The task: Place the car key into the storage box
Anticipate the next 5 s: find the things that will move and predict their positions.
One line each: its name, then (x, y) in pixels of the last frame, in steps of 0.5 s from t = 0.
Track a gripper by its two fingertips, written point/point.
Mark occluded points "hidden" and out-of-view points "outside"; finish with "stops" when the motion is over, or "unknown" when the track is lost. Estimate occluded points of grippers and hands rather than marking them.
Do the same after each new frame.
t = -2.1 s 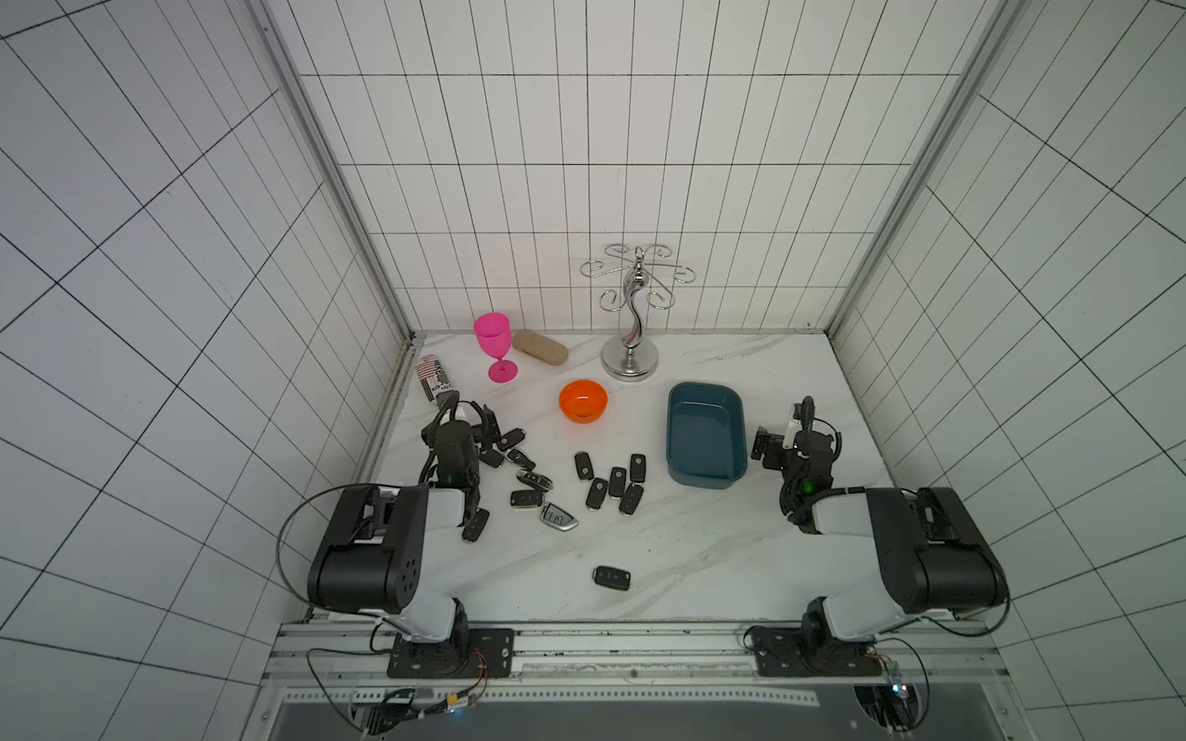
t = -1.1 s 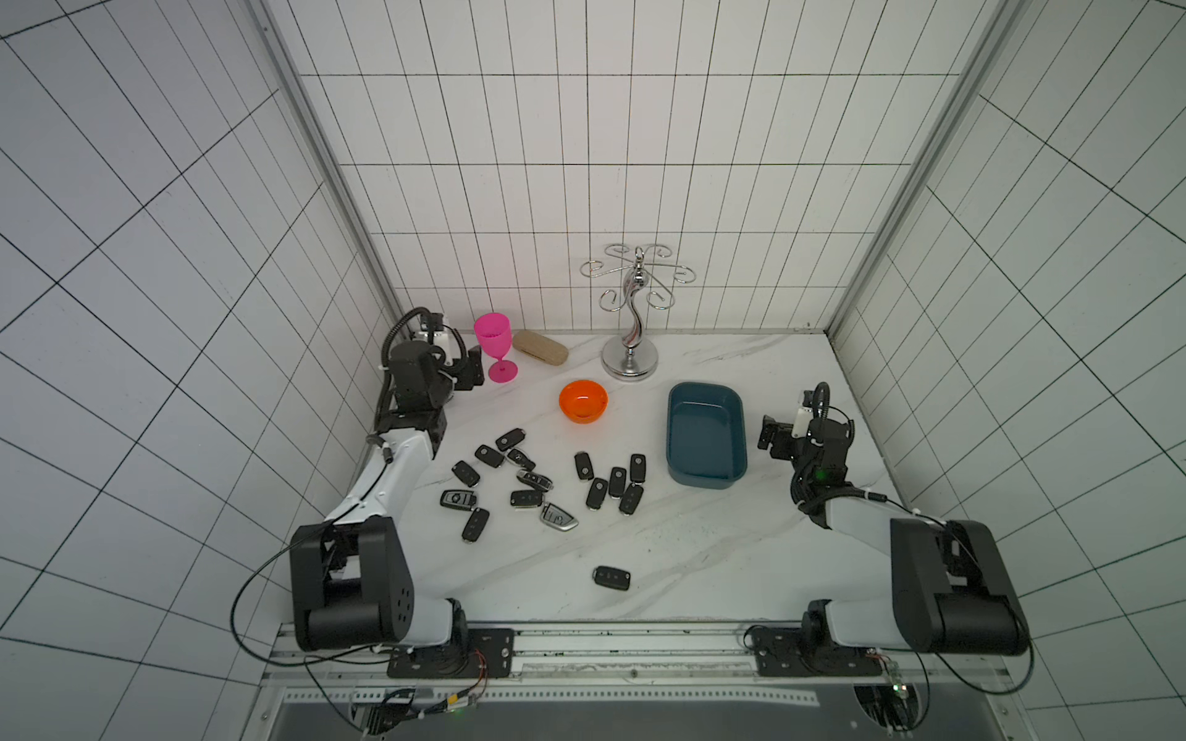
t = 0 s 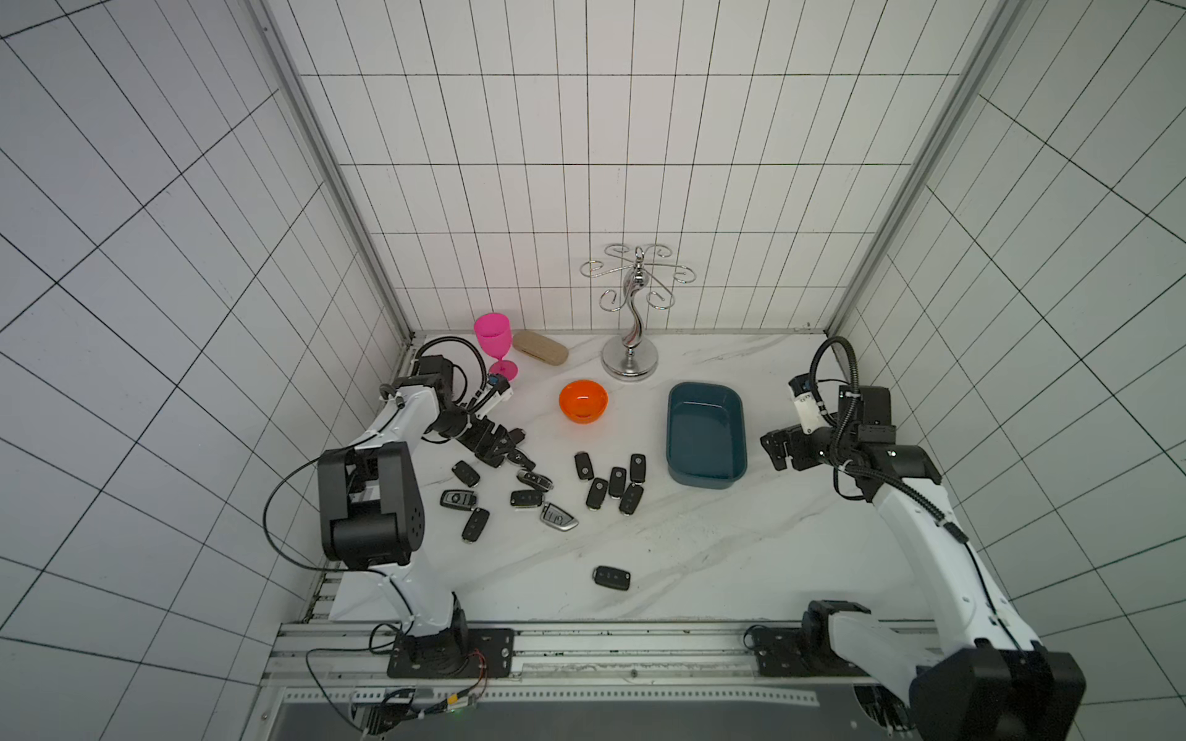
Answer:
black car key: (510, 439) (510, 439) (510, 439) (508, 438) (505, 430) (512, 420) (534, 419) (580, 435) (613, 433) (630, 431) (648, 429)
robot's left gripper: (491, 433)/(513, 449) (497, 423)/(519, 439) (506, 428)/(525, 443) (503, 430)/(515, 440) (504, 433)/(512, 439) (509, 398)/(517, 404) (537, 414)/(544, 421) (583, 424)/(589, 435) (623, 420)/(629, 431) (649, 424)/(655, 435) (659, 423)/(665, 434)
robot's right gripper: (763, 441)/(808, 427) (763, 450)/(806, 437) (764, 453)/(808, 442) (766, 453)/(810, 442) (759, 463)/(794, 450) (723, 514)/(745, 483) (700, 534)/(713, 503) (669, 459)/(685, 444) (666, 431)/(681, 429) (660, 423)/(675, 426) (661, 421)/(670, 423)

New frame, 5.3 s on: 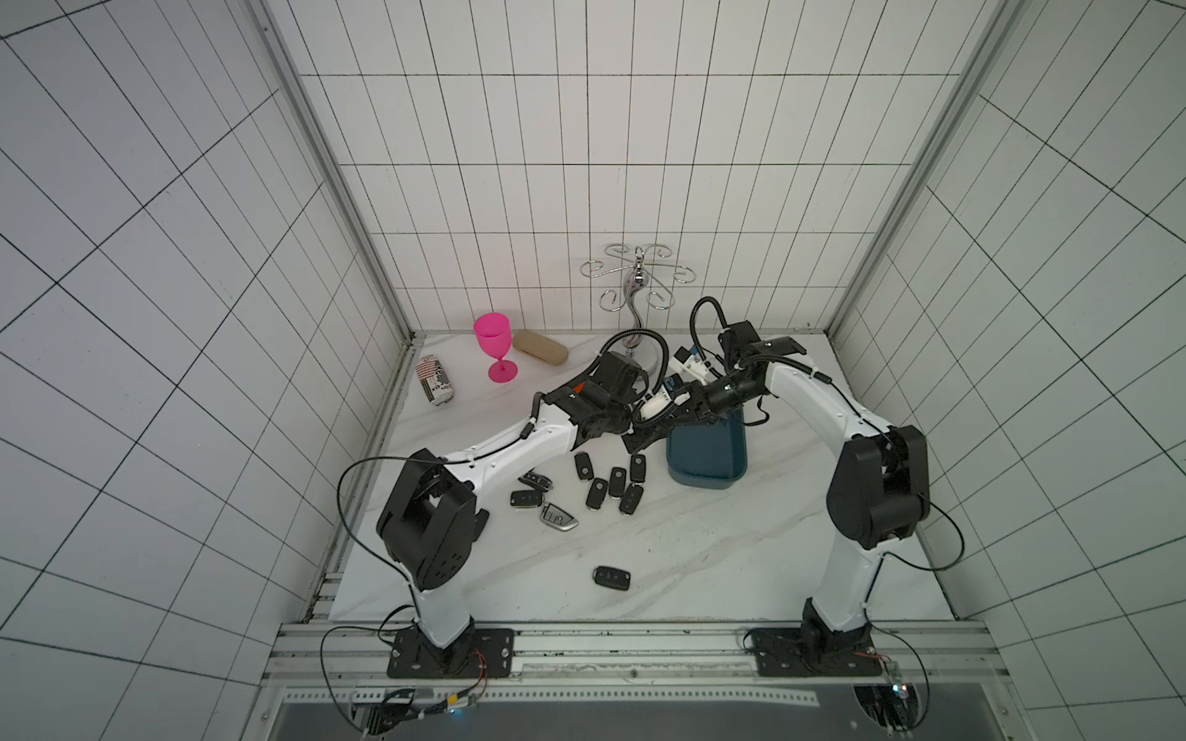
black car key: (658, 428) (671, 420) (688, 413) (721, 415) (715, 425) (710, 435) stops
robot's left gripper: (662, 421)/(668, 433) (666, 417)/(674, 432) (653, 407)/(669, 436) (500, 378)/(533, 390) (474, 430)/(506, 436) (465, 443)/(497, 447) (466, 443)/(494, 454) (476, 444)/(501, 457) stops
robot's right gripper: (662, 421)/(669, 423) (663, 422)/(667, 423) (700, 403)/(704, 404) (718, 412)/(724, 412) (703, 434)/(709, 433) (703, 434)/(716, 432) (699, 435)/(720, 431) (696, 435)/(726, 430) (697, 432)/(729, 427) (697, 426)/(730, 421) (704, 413)/(738, 408)

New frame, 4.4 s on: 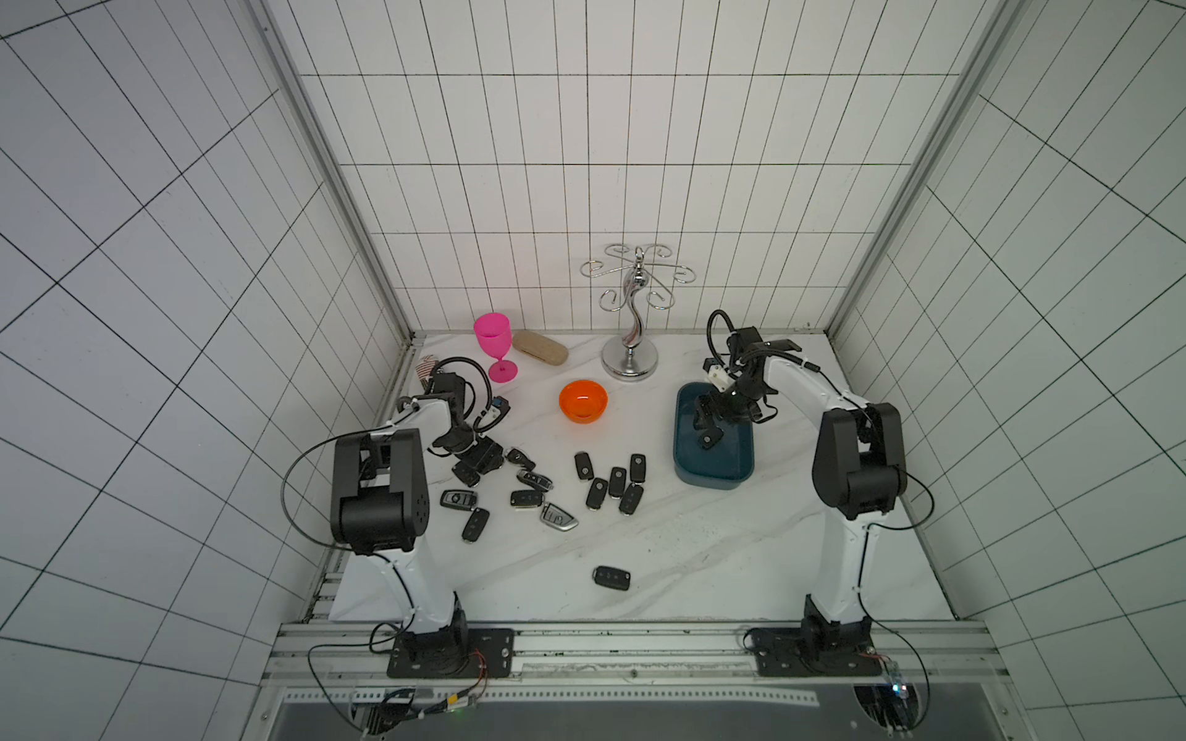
black car key: (489, 456) (489, 456) (490, 456) (491, 455) (507, 431) (532, 396) stops
black and silver car key: (521, 459) (521, 459) (533, 459) (542, 459) stops
robot's left gripper: (476, 451)/(498, 467) (477, 449)/(499, 466) (478, 449)/(499, 464) (479, 449)/(498, 462) (478, 428)/(497, 441) (502, 392)/(528, 411) (504, 399)/(534, 418) (514, 381)/(541, 403) (525, 376)/(548, 398) (528, 383)/(549, 404) (531, 388)/(549, 408)
robot's right gripper: (697, 427)/(729, 422) (700, 418)/(734, 412) (718, 408)/(753, 405) (726, 404)/(762, 402) (725, 410)/(759, 409) (728, 411)/(763, 409) (727, 413)/(762, 411) (731, 415)/(766, 411) stops

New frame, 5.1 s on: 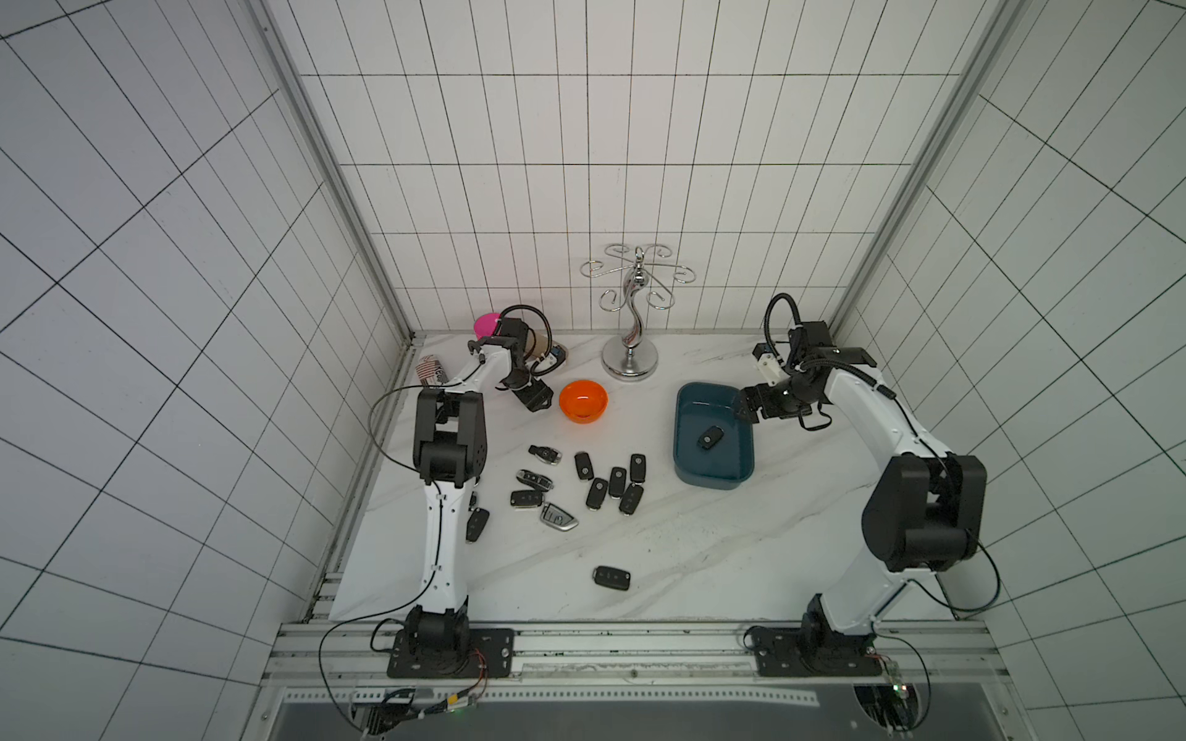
black car key: (541, 398) (538, 395) (528, 398) (550, 398) (592, 409) (626, 417) (658, 424) (662, 418) (673, 415) (700, 416) (713, 435)
robot's left gripper: (533, 388)/(549, 406) (538, 393)/(545, 401) (529, 398)/(536, 405) (545, 390)/(552, 399) (617, 421)/(623, 432) (647, 431)/(652, 443) (657, 420)/(662, 432) (661, 416)/(666, 428) (661, 407)/(673, 438) (615, 396)/(634, 429) (489, 408)/(522, 419)
robot's right gripper: (737, 416)/(773, 411) (738, 415)/(774, 411) (737, 416)/(772, 412) (727, 407)/(760, 404) (703, 394)/(722, 400) (679, 396)/(691, 408) (666, 406)/(676, 415) (660, 416)/(665, 421) (661, 422)/(663, 424) (722, 406)/(727, 407) (714, 431)/(719, 432)

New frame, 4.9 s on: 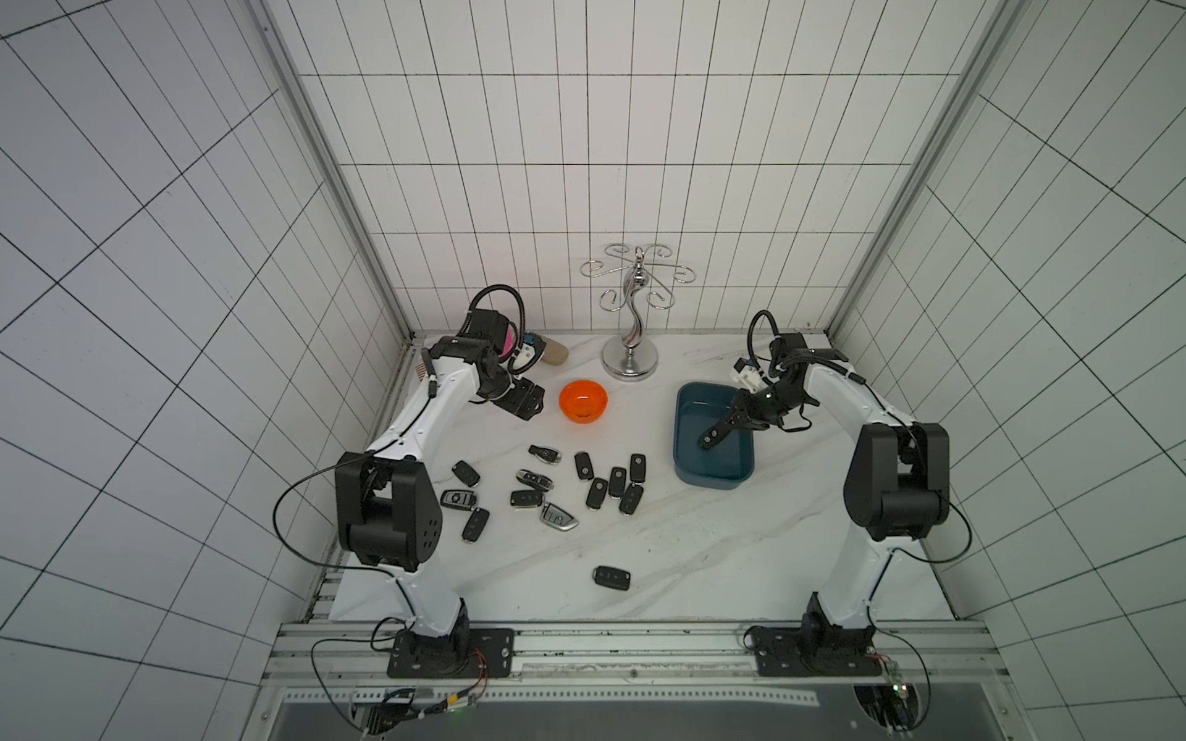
black car key: (715, 433) (706, 441) (702, 448) (699, 454) stops
black and silver car key: (545, 454) (545, 454) (545, 454) (545, 454) (545, 454) (549, 452) (549, 452) (542, 454) (532, 456) (541, 421) (608, 432)
robot's left gripper: (509, 394)/(540, 410) (485, 431)/(515, 442) (507, 436)/(527, 457) (533, 434)/(552, 461) (532, 444)/(559, 466) (531, 441)/(562, 460) (531, 442)/(558, 458) (525, 447)/(548, 460) (519, 450)/(542, 463) (529, 409)/(551, 424) (602, 412)/(618, 436)
robot's right gripper: (722, 427)/(728, 428) (707, 434)/(713, 435) (704, 437)/(718, 439) (699, 435)/(724, 438) (699, 434)/(725, 436) (701, 431)/(727, 434) (701, 431)/(727, 433) (702, 430)/(727, 433) (702, 429)/(727, 432) (702, 416)/(726, 418) (667, 421)/(683, 424)

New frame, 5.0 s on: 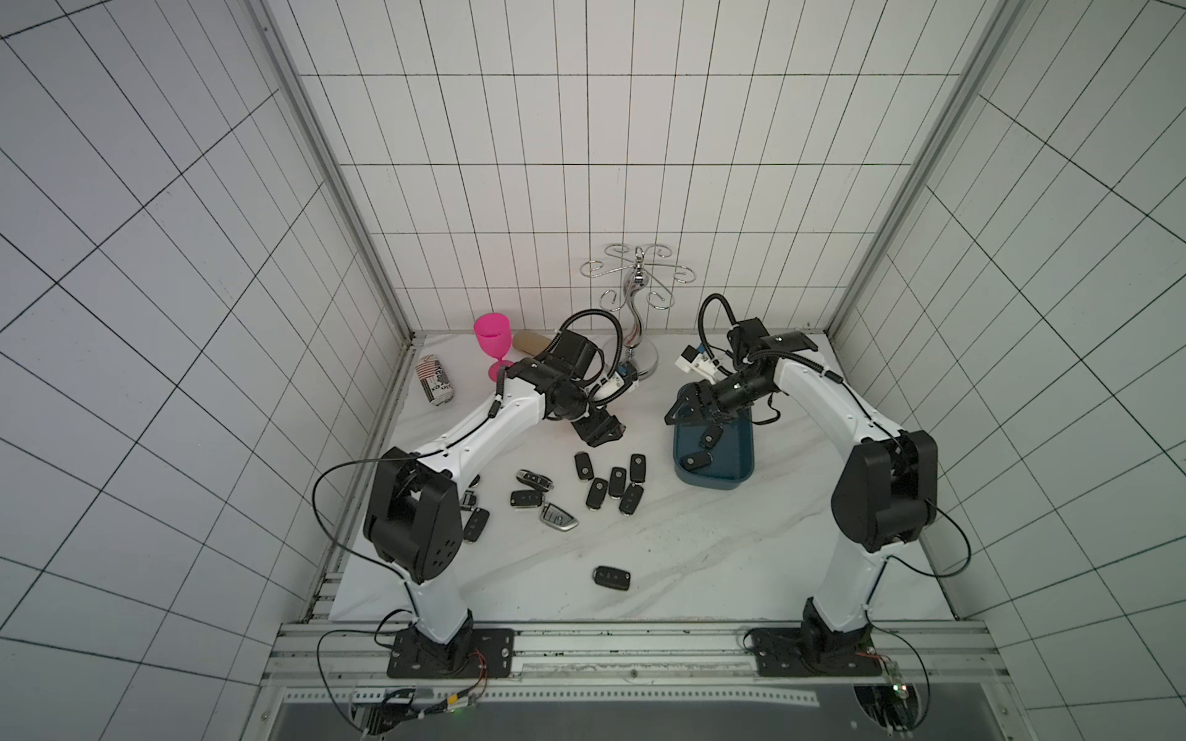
black and silver car key: (608, 432) (631, 432) (653, 432) (665, 428) (686, 421) (710, 428) (700, 437) stops
robot's left gripper: (602, 412)/(618, 436) (639, 421)/(652, 448) (647, 413)/(661, 441) (652, 409)/(665, 438) (633, 396)/(657, 434) (503, 374)/(544, 388) (441, 399)/(486, 401) (431, 451)/(474, 450) (444, 465)/(478, 457) (450, 473)/(488, 461) (456, 478)/(487, 468)
robot's right gripper: (667, 421)/(683, 424) (660, 418)/(671, 425) (656, 421)/(665, 428) (653, 433)/(655, 435) (684, 427)/(688, 428) (716, 438)/(722, 438) (699, 446)/(704, 444) (692, 446)/(705, 442) (691, 449)/(707, 443) (691, 446)/(711, 439) (697, 445)/(718, 439)

